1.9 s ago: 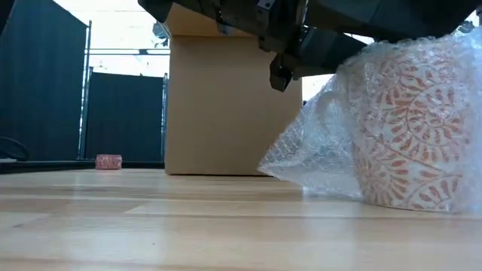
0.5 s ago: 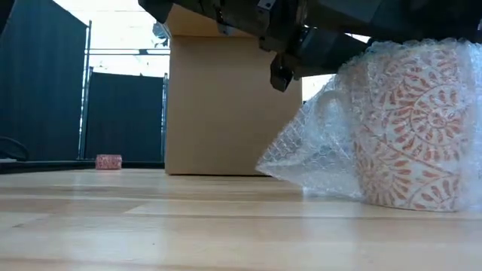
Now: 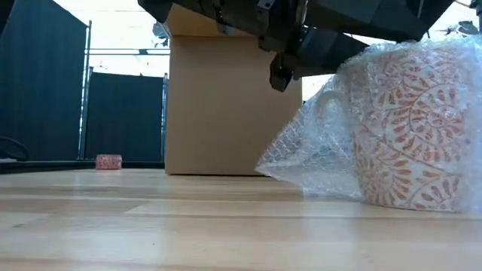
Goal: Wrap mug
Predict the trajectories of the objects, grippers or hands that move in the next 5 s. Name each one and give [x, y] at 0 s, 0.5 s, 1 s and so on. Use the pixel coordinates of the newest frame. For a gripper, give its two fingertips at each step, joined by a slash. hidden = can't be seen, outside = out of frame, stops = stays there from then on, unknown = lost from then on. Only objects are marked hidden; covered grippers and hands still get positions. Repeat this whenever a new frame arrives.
orange patterned mug: [407, 127] [406, 127] [407, 127] [409, 126] [403, 125] [404, 126] [405, 126] [406, 126] [412, 126] [421, 126] [423, 126]
clear bubble wrap: [391, 127] [391, 127] [391, 127] [392, 126] [394, 124] [398, 124] [396, 124] [399, 124] [407, 122] [411, 121] [412, 121]
left gripper: [425, 32]/[392, 62] [425, 32]/[392, 62] [426, 31]/[393, 60] [433, 25]/[398, 58] [413, 8]/[376, 58] [362, 27]/[339, 66] [330, 74]/[312, 96] [333, 67]/[314, 89] [389, 3]/[368, 48] [415, 0]/[387, 42] [419, 0]/[389, 45]

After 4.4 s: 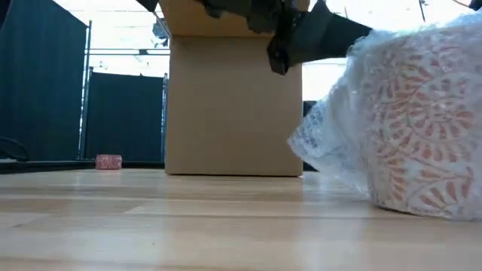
left gripper: [414, 0]/[387, 41] [418, 0]/[389, 44] [422, 0]/[390, 47] [426, 0]/[392, 50] [416, 0]/[387, 45] [407, 0]/[382, 41] [404, 2]/[379, 40] [427, 12]/[386, 56] [432, 14]/[388, 59] stops
right gripper: outside outside outside [422, 49]/[429, 51] [426, 50]/[433, 53] [430, 52]/[436, 54] [431, 50]/[437, 53] [418, 38]/[426, 41] [414, 45]/[422, 47] [413, 66]/[420, 69] [413, 62]/[420, 64]

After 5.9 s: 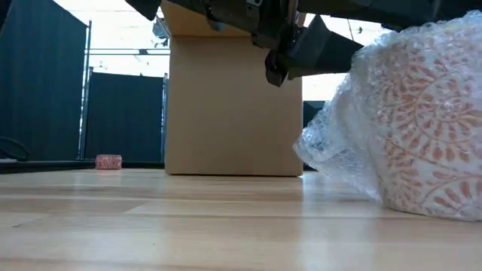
orange patterned mug: [431, 126] [431, 126] [431, 126] [435, 125] [444, 120] [456, 112] [465, 105] hidden hidden hidden hidden
clear bubble wrap: [417, 122] [417, 122] [417, 123] [418, 124] [423, 122] [429, 118] [435, 115] hidden hidden hidden hidden
cardboard box: [234, 95] [234, 95] [234, 95] [234, 95] [234, 95] [234, 95] [234, 95] [234, 95] [234, 95] [231, 95] [223, 94]
left gripper: [432, 16]/[391, 61] [432, 16]/[391, 61] [432, 16]/[391, 61] [434, 12]/[392, 59] [404, 19]/[371, 57] [353, 34]/[335, 54] [312, 45]/[307, 53] outside outside outside outside
right gripper: [420, 47]/[428, 49] [426, 0]/[434, 0] [426, 41]/[463, 39] [432, 61]/[458, 60] [442, 63]/[462, 62] [454, 53]/[472, 53] [463, 45]/[480, 45] outside outside outside [241, 49]/[251, 50]

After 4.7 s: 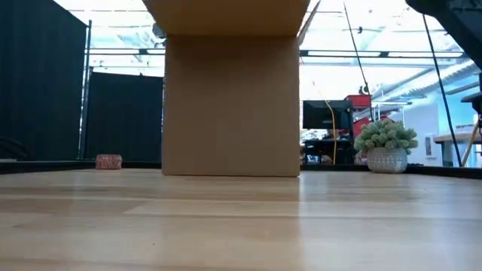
cardboard box: [230, 95] [218, 94] stops
left gripper: outside outside outside outside outside outside outside [84, 2]/[80, 4] [104, 20]/[100, 24] [123, 49]/[118, 52] [127, 65]/[122, 68]
right gripper: outside [241, 49]/[251, 50] [225, 87]/[235, 88] [215, 96]/[235, 97] [231, 50]/[253, 52] outside outside [378, 22]/[382, 25] [381, 51]/[385, 55] [384, 60]/[387, 64] [381, 62]/[384, 65]

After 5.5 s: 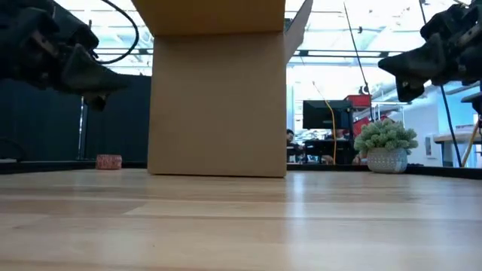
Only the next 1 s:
left gripper: [130, 81]/[127, 84] [131, 70]/[128, 73] [120, 59]/[117, 62]

